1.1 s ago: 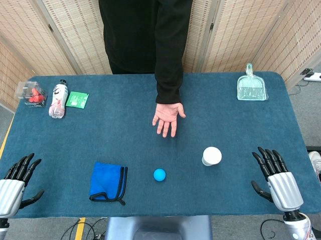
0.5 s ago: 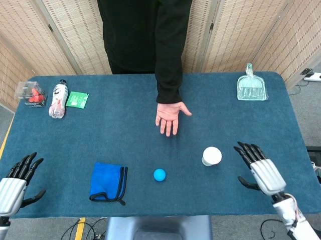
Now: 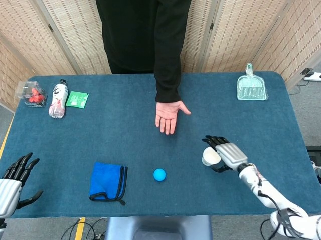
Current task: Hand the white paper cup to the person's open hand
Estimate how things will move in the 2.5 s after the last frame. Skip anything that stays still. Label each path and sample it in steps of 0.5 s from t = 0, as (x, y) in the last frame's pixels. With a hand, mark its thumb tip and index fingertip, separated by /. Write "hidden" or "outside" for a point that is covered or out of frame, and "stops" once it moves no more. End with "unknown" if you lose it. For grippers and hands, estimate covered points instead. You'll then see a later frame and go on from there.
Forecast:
white paper cup: (212, 157) (211, 157) (197, 142) (181, 125) (170, 115) (169, 113)
right robot hand: (211, 167)/(202, 140) (209, 162)/(200, 144) (196, 143)/(188, 129) (181, 131)/(173, 111) (172, 128)/(163, 100) (216, 152)/(209, 124)
person's hand: (190, 113)/(172, 134) (193, 113)/(175, 133) (193, 115)/(176, 134) (189, 114)/(175, 131) (182, 111)/(174, 126) (181, 110)/(174, 127)

